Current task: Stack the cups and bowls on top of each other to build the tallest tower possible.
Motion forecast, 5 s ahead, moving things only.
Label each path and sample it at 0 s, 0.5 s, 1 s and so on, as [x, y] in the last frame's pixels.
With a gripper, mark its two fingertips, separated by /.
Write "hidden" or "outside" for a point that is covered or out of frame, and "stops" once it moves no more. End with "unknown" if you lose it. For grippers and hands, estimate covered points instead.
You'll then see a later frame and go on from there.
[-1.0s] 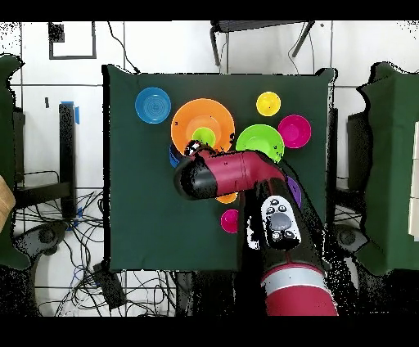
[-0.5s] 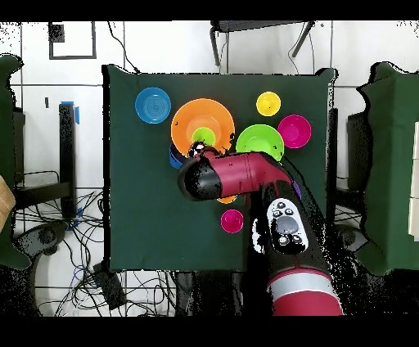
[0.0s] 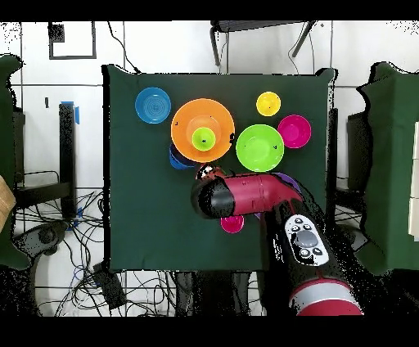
small orange cup: hidden [227, 192] [227, 192] [226, 192] [225, 193] [223, 195] [225, 192] [233, 195] [236, 192] [217, 184] hidden
gripper: [214, 169]/[225, 175] [215, 189]/[226, 195] [213, 191]/[224, 196] [211, 191]/[222, 197] [207, 191]/[218, 195] [206, 191]/[217, 195] [211, 190]/[223, 194] [225, 188]/[225, 188] [228, 185]/[228, 185] [222, 176]/[222, 176] [215, 175]/[215, 175]

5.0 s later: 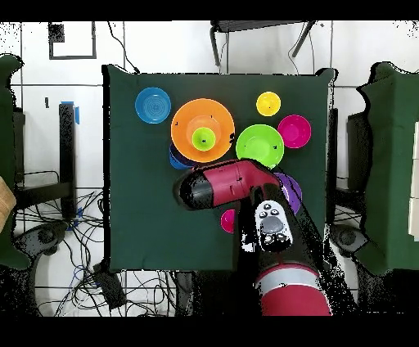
gripper: [215, 175]/[215, 175] [196, 171]/[196, 171] [184, 159]/[184, 159] [177, 152]/[177, 152] [170, 144]/[170, 144] [171, 133]/[171, 133] [176, 127]/[176, 127] [178, 123]/[180, 124] [174, 119]/[185, 124] [174, 119]/[185, 124] [177, 117]/[188, 123]

